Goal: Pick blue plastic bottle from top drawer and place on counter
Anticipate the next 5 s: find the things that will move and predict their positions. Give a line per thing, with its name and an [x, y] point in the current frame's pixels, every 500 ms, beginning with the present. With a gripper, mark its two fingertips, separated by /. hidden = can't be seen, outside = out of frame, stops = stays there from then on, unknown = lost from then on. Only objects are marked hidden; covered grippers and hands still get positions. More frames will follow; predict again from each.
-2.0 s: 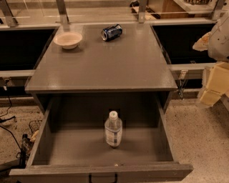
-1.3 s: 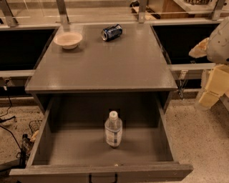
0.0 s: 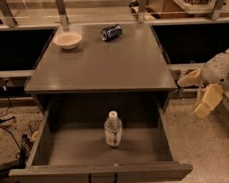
robot gripper with yellow fingers: [178, 83]/[192, 119] [169, 86]/[180, 121] [160, 90]/[172, 125] [154, 95]/[168, 129] [149, 102]/[166, 132] [144, 108]/[163, 135] [141, 108]/[158, 135] [138, 108]/[150, 136] [135, 108]/[142, 137] [133, 108]/[136, 137] [132, 108]/[135, 136]

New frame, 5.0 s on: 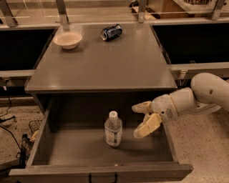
robot gripper with yellow fingers: [132, 108]/[135, 136] [129, 107]/[131, 135] [122, 104]/[124, 132] [118, 103]/[119, 130] [118, 105]/[119, 133] [117, 105]/[117, 133] [118, 105]/[112, 132] [117, 106]/[112, 132] [114, 107]/[110, 134] [113, 109]/[109, 136] [108, 111]/[105, 139]

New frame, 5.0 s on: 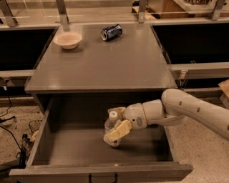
clear plastic bottle with blue label: [113, 130] [113, 133] [113, 134] [115, 131] [119, 121] [124, 112] [132, 92] [132, 92] [130, 93] [138, 86] [140, 84]
robot gripper with yellow fingers: [108, 111]/[105, 139] [103, 118]/[100, 132] [102, 119]/[100, 128] [103, 116]/[102, 122] [108, 106]/[106, 113] [112, 97]/[111, 103] [120, 75]/[118, 83] [120, 76]/[118, 83] [118, 76]/[116, 83] [124, 69]/[124, 77] [125, 67]/[126, 74]

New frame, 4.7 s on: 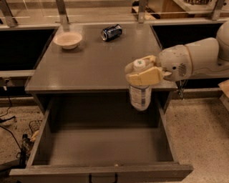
clear plastic bottle with blue label: [140, 86] [139, 82] [136, 73] [131, 63] [127, 61] [121, 60] [119, 59] stops
robot gripper with yellow fingers: [126, 69]/[126, 77] [125, 66]/[126, 73] [122, 56]/[123, 64] [118, 47]/[119, 54] [114, 45]/[116, 51] [108, 44]/[110, 50] [106, 44]/[108, 49] [105, 44]/[107, 49] [104, 45]/[106, 49] [105, 44]/[108, 50] [107, 43]/[113, 52]

